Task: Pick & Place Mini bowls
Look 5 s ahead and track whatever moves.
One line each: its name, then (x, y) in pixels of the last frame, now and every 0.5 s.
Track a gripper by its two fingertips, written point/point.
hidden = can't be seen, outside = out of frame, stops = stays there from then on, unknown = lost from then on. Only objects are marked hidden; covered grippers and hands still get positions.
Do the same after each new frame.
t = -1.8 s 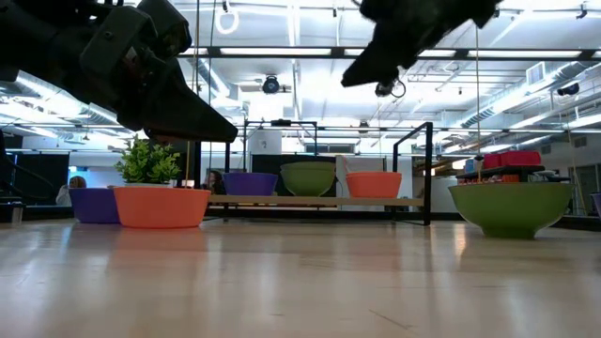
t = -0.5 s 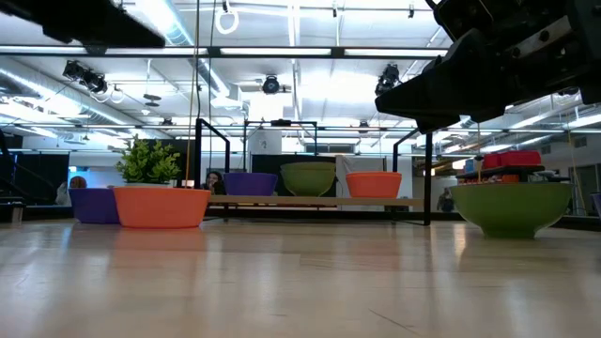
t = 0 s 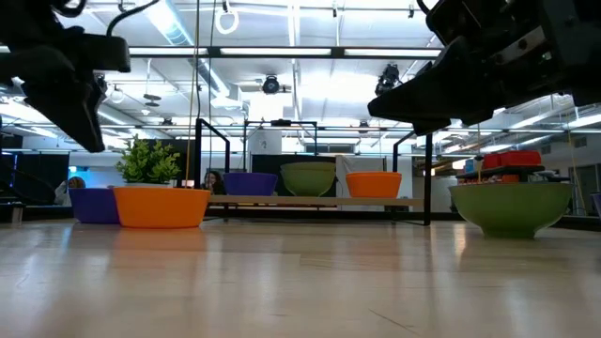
purple mini bowl: (103, 206) (103, 206) (93, 205) (86, 196) (124, 150) (255, 103) (257, 140) (249, 154) (247, 162) (245, 170) (246, 173)
robot's left gripper: (102, 150)/(96, 150) (86, 182)/(78, 188) (77, 200)/(70, 206) (82, 196)/(82, 196) (99, 133)/(99, 133) (267, 95)/(267, 95) (260, 132)/(260, 133) (251, 152)/(251, 152) (250, 158)/(251, 158) (248, 166)/(248, 167) (248, 167)/(249, 169)
robot's right gripper: (375, 106)/(373, 108) (376, 108)/(374, 111) (376, 111)/(374, 113) (377, 114)/(375, 116) (378, 117)/(376, 119) (374, 118)/(372, 120) (375, 123)/(374, 125) stops

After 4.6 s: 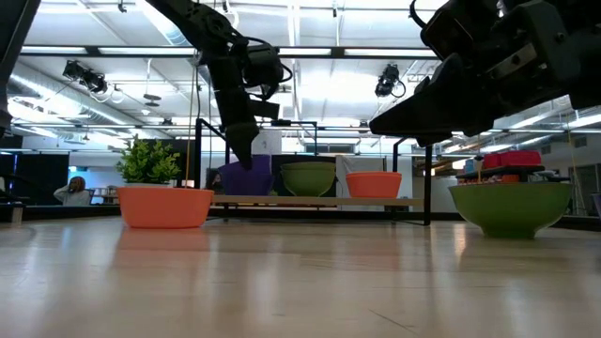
green mini bowl: (510, 208) (510, 208) (510, 208) (510, 208) (510, 208) (510, 208) (510, 208) (510, 208) (455, 190) (386, 166) (318, 143)
robot's left gripper: (248, 168)/(248, 168) (248, 166)/(249, 169) (260, 155)/(261, 156) (262, 169)/(262, 169) (272, 133)/(272, 133) (283, 123)/(283, 123) (249, 90)/(249, 90) stops
robot's right gripper: (376, 125)/(374, 127) (376, 125)/(374, 127) (377, 127)/(375, 129) (377, 127)/(375, 129) (380, 135)/(378, 136) (403, 112)/(402, 113) (527, 145)/(514, 148) (538, 202)/(518, 198) (502, 179)/(499, 179) (333, 56)/(333, 56) (298, 115)/(298, 115)

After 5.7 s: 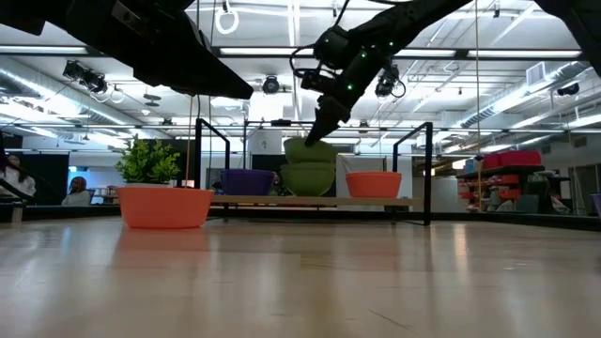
green mini bowl: (310, 154) (310, 160) (310, 165) (310, 166) stops
orange mini bowl: (165, 207) (165, 207) (165, 207) (165, 207) (165, 207) (165, 207) (165, 207) (165, 207) (165, 207) (195, 178) (226, 148)
robot's left gripper: (251, 92)/(251, 92) (251, 92)/(251, 92) (251, 92)/(251, 92) (251, 92)/(250, 92) (250, 93)/(250, 93) (250, 93)/(250, 93) (248, 98)/(247, 98) (223, 128)/(222, 127) (147, 180)/(126, 188) (148, 195)/(141, 199) (189, 168)/(189, 168)
robot's right gripper: (306, 143)/(306, 142) (305, 152)/(305, 152) (306, 154)/(306, 153) (307, 149)/(307, 148) (308, 145)/(308, 145) (306, 140)/(306, 140) (333, 127)/(333, 127) (422, 97)/(422, 97) (405, 103)/(404, 103) stops

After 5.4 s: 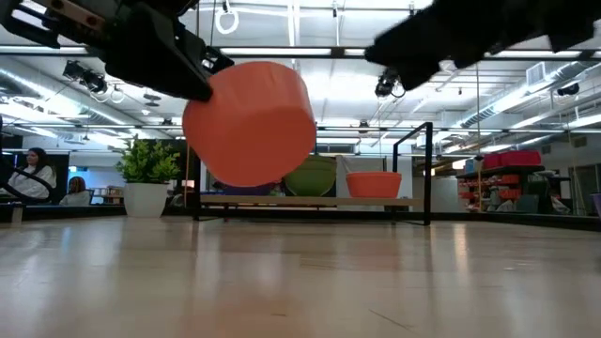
orange mini bowl: (250, 124) (249, 124) (249, 124) (249, 124) (270, 129) (302, 170) (365, 134) (365, 148) (367, 162) (374, 171) (374, 173)
robot's left gripper: (211, 95)/(210, 95) (207, 93)/(205, 92) (207, 93)/(205, 92) (208, 92)/(206, 91) (225, 99)/(221, 98) (252, 106)/(238, 100) (235, 137)/(227, 132) (247, 155)/(243, 158) stops
robot's right gripper: (378, 49)/(370, 57) (323, 48)/(300, 65) (307, 63)/(289, 74) (308, 79)/(291, 88) (314, 88)/(312, 89) (326, 144)/(326, 144) (364, 125)/(364, 125) (357, 133)/(357, 133) (358, 155)/(358, 155) (366, 163)/(366, 163) (365, 164)/(365, 163)

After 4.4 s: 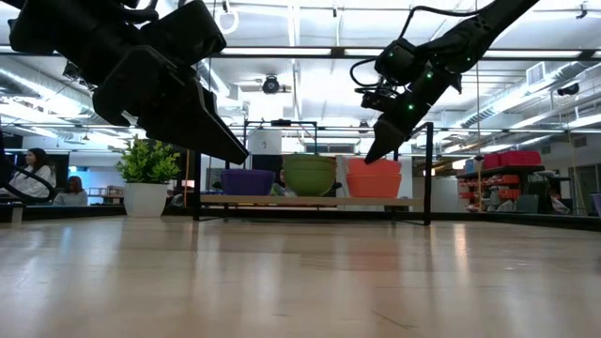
purple mini bowl: hidden hidden hidden hidden hidden hidden hidden (590, 206) (476, 158) (360, 115) (353, 138)
robot's left gripper: (247, 156)/(243, 158) (247, 156)/(243, 158) (247, 156)/(243, 158) (247, 156)/(244, 158) (249, 155)/(245, 158) (280, 131)/(275, 134) (291, 135)/(285, 136) (294, 104)/(280, 101) outside (301, 64)/(266, 53) (330, 121)/(302, 118)
robot's right gripper: (365, 162)/(365, 162) (365, 163)/(365, 163) (364, 162)/(365, 162) (343, 124)/(343, 124) (516, 62)/(512, 65) outside outside outside (484, 125)/(482, 125) (430, 105)/(429, 105) (416, 125)/(415, 125)

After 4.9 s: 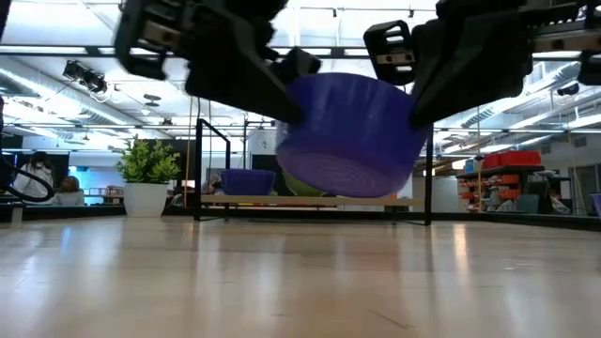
purple mini bowl: (353, 134) (354, 152) (339, 158) (324, 163) (284, 145) (260, 129) (252, 149) (248, 163) (247, 172) (248, 178) (248, 178)
robot's left gripper: (329, 120)/(297, 115) (337, 112)/(315, 109) (321, 120)/(319, 120) (310, 127)/(309, 127) (286, 104)/(285, 104) (275, 123)/(275, 123) (269, 142)/(269, 142) (267, 159)/(268, 159) (266, 163)/(268, 163) (266, 153)/(274, 154) (292, 98)/(296, 96)
robot's right gripper: (417, 120)/(416, 120) (406, 139)/(405, 139) (398, 140)/(397, 140) (372, 48)/(346, 53) (556, 5)/(511, 26) (485, 88)/(472, 91) (486, 89)/(474, 93) (486, 89)/(474, 93) (486, 90)/(474, 93) (487, 92)/(475, 96) (499, 129)/(488, 132)

